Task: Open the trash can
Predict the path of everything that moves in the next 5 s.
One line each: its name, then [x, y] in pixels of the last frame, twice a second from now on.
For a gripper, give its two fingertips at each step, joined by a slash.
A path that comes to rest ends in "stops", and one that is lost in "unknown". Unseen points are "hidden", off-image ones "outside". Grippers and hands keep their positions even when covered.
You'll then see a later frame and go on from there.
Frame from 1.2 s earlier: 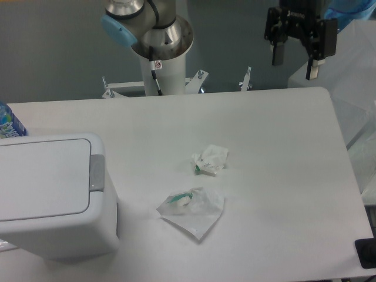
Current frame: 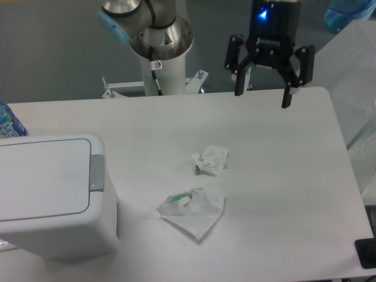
gripper: [285, 106]/[241, 95] [270, 117]/[224, 106] [257, 127]/[210, 115] [247, 144]/[196, 135] [207, 163]/[157, 154] [178, 180]/[130, 171] [157, 183]/[110, 174] [148, 185]/[102, 174] [147, 185]/[102, 174] [143, 185]/[98, 175] [143, 188]/[98, 177]

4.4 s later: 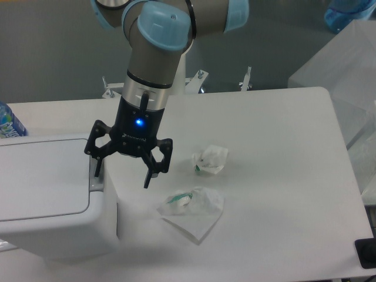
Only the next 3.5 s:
gripper: [146, 185]/[101, 175] [143, 187]/[97, 176] [143, 188]/[98, 178] [143, 188]/[98, 178] [143, 190]/[98, 179] [143, 190]/[99, 179] [143, 188]/[97, 177] [191, 177]/[138, 168]

